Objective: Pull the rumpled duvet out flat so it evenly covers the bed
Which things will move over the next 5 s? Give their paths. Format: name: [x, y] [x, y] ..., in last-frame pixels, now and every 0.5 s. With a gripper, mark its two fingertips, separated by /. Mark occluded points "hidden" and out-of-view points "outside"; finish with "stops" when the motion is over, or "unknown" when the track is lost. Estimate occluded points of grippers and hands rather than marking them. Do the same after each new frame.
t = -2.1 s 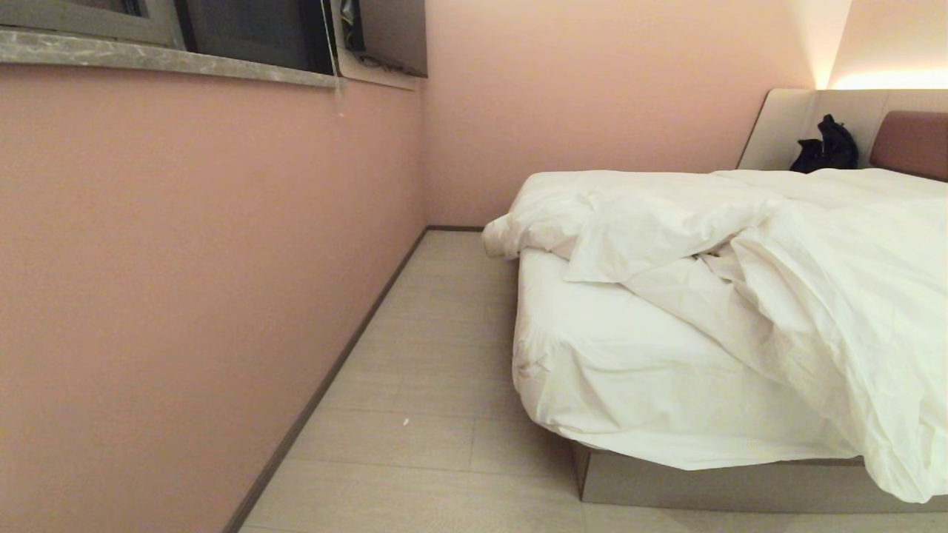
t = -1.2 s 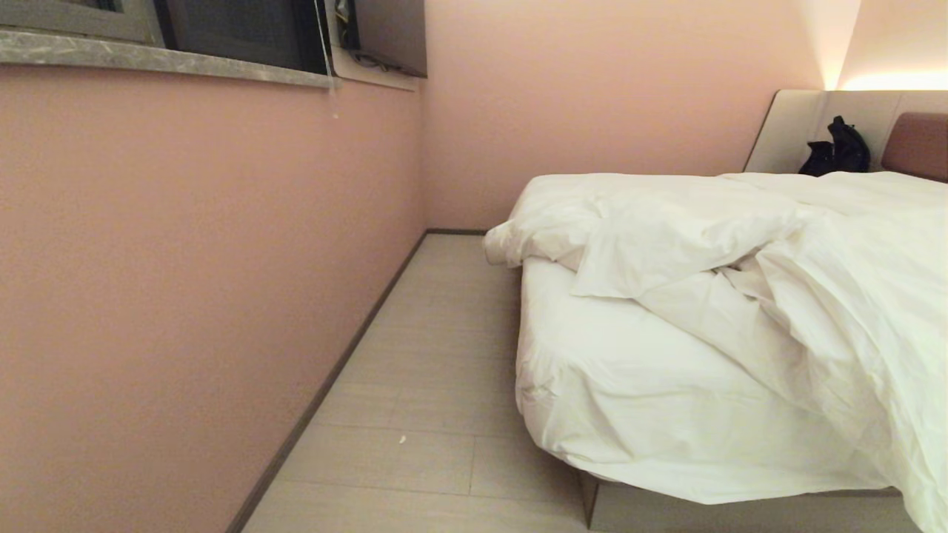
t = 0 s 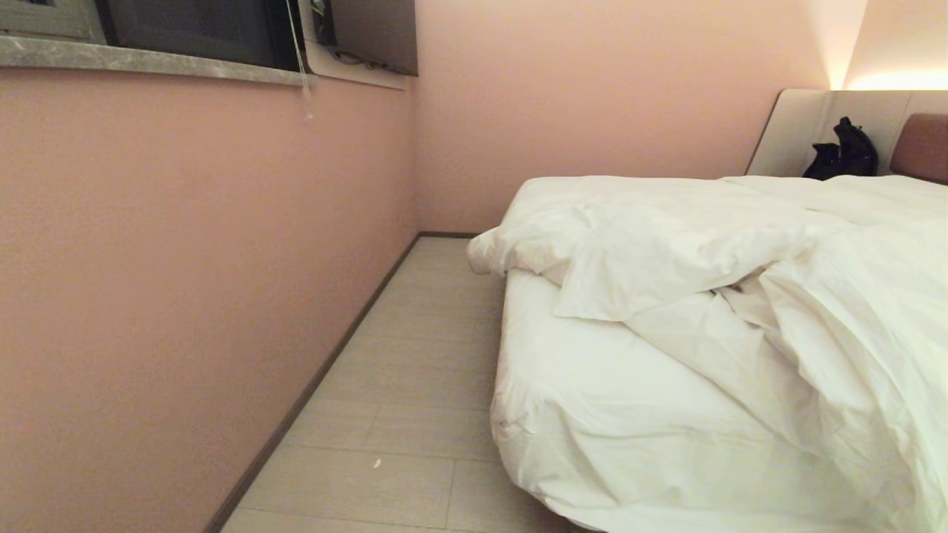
white duvet: [770, 281] [748, 290] [726, 297] [702, 306] [678, 314] [658, 320] stops

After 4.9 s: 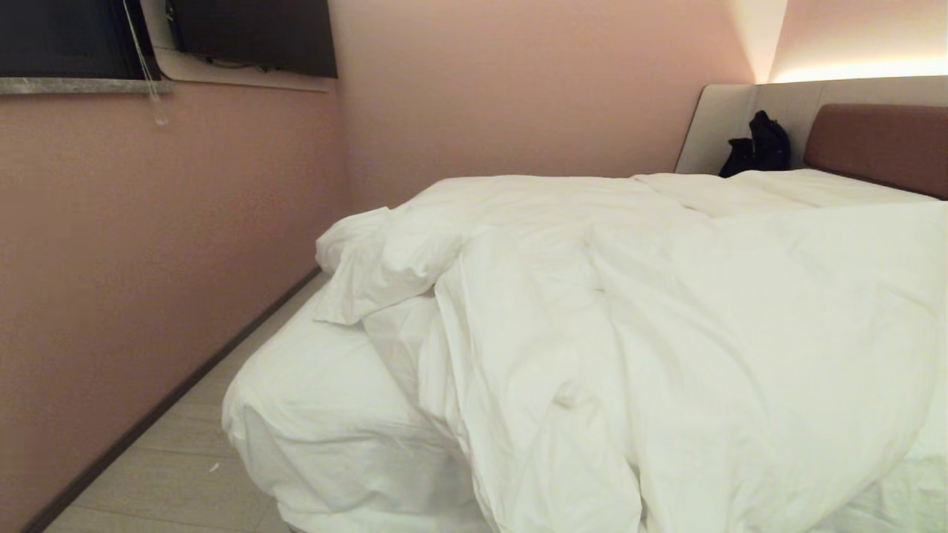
robot's left gripper: outside [165, 265]/[167, 263] [299, 231]/[300, 230] [328, 262]/[329, 261] [332, 281]/[333, 280] [331, 289]/[332, 289] [316, 292]/[341, 287] [310, 286]/[346, 295] [309, 306]/[349, 326] [306, 300]/[349, 328] [318, 290]/[362, 319]

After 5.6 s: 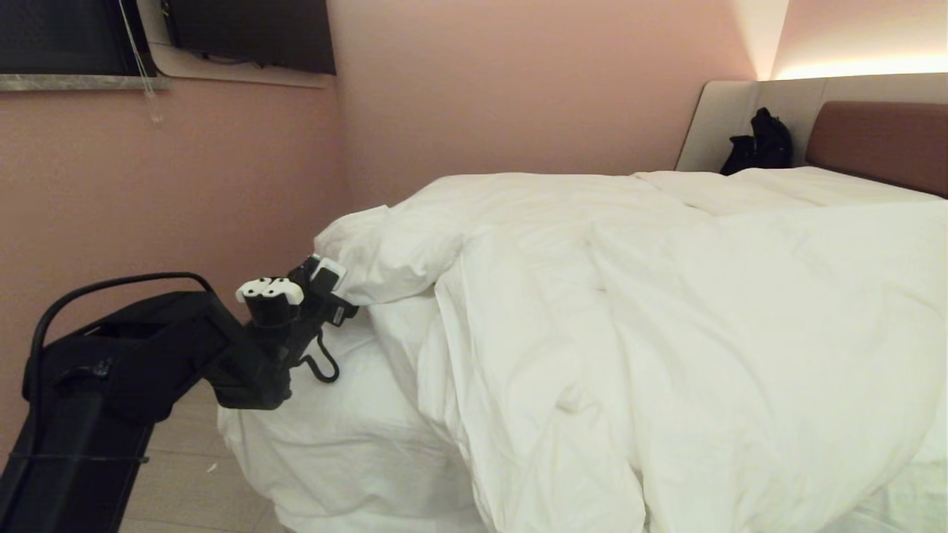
white duvet: [652, 321] [652, 321] [652, 321] [652, 321] [652, 320] [651, 320] [631, 325] [595, 334] [554, 344] [542, 353] [539, 360]
robot's left gripper: [311, 260]/[360, 284] [302, 240]/[355, 264] [314, 240]/[365, 265] [333, 254]/[373, 275] [353, 260]/[354, 261] [342, 257]/[344, 258] [277, 244]/[279, 244] [167, 254]/[169, 254] [73, 282]/[76, 282] outside outside

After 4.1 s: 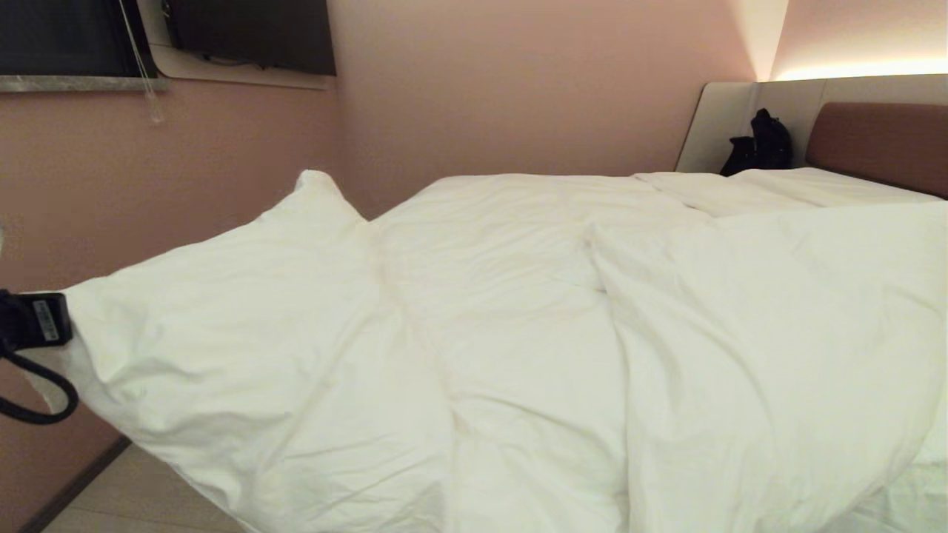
white duvet: [544, 346] [541, 355] [540, 360] [542, 360] [545, 359] [553, 356] [567, 351] stops
robot's left gripper: [40, 300]/[44, 300] outside outside outside outside outside outside outside outside/[62, 492] outside outside

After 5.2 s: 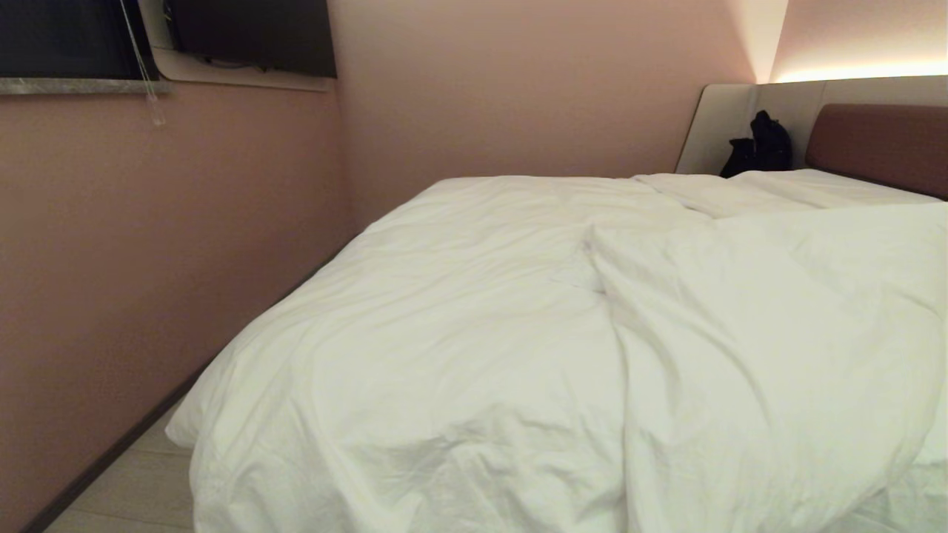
white duvet: [572, 349] [572, 349] [572, 349] [572, 349] [572, 349] [572, 349] [572, 349] [571, 349] [554, 341] [549, 338] [541, 338]

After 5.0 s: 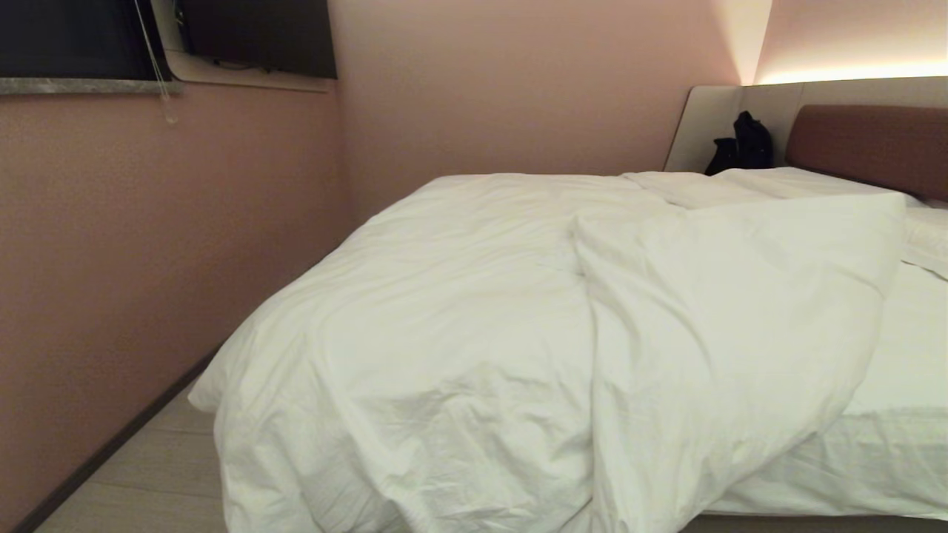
white duvet: [541, 338] [494, 338] [449, 338] [402, 338] [366, 337] [330, 336] [318, 337] stops

